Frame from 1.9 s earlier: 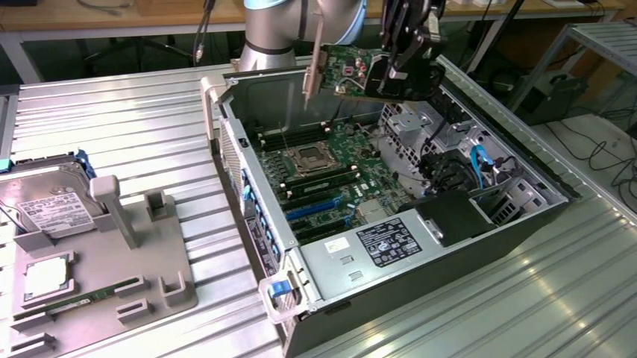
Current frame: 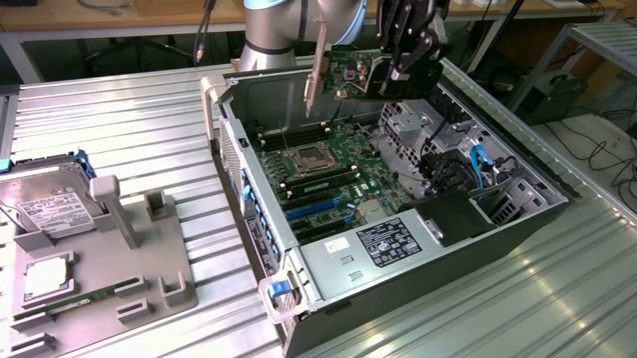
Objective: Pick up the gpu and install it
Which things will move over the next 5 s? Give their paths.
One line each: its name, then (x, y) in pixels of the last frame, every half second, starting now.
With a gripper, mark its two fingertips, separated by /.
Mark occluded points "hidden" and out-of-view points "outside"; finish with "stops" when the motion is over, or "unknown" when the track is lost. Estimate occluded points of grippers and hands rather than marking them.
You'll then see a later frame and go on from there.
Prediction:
green graphics card: (374, 73) (374, 75) (374, 80) (374, 84) (373, 89) (371, 94) (370, 96) (369, 99) (368, 102) (367, 104) (366, 108)
gripper: (383, 83)/(388, 91) (382, 83)/(389, 92) (381, 86)/(389, 95) (379, 91)/(387, 99) (378, 95)/(386, 104) (377, 98)/(384, 107) (376, 101)/(383, 110) (375, 104)/(382, 112) (374, 106)/(381, 114) (373, 108)/(381, 117) (372, 111)/(379, 120)

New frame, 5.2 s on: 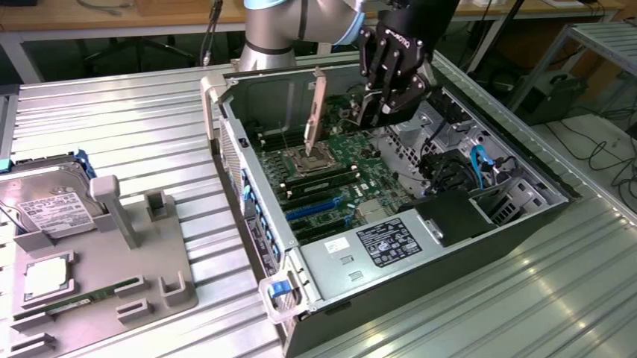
green graphics card: (365, 110) (364, 115) (363, 119) (361, 122) (360, 125) (359, 129) (358, 132) (358, 136) (357, 141) (356, 147) (356, 149)
gripper: (371, 113)/(379, 121) (370, 116)/(377, 125) (368, 121)/(375, 130) (367, 124)/(374, 133) (366, 126)/(373, 135) (365, 128)/(372, 137) (365, 130)/(372, 138) (363, 135)/(370, 144) (361, 143)/(368, 151) (360, 149)/(366, 157) (360, 152)/(366, 161)

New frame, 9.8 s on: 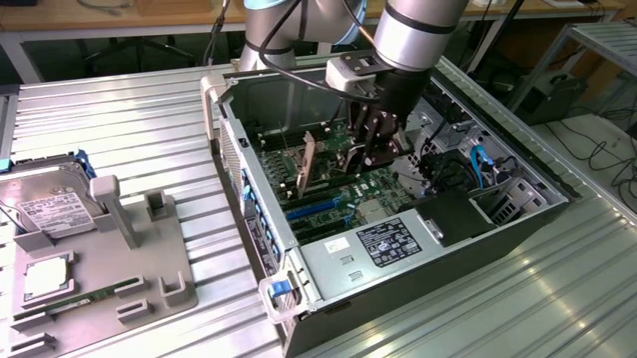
green graphics card: (351, 157) (348, 161) (345, 165) (341, 170) (338, 173) (334, 175) (331, 178) (327, 180) (323, 183) (319, 186) (318, 188)
gripper: (356, 161)/(363, 169) (354, 164)/(360, 172) (351, 168)/(357, 176) (347, 172)/(353, 181) (342, 174)/(347, 182) (339, 175)/(345, 183) (335, 177)/(340, 185) (333, 180)/(338, 188) (326, 184)/(331, 193) (325, 187)/(331, 195) (323, 189)/(328, 197)

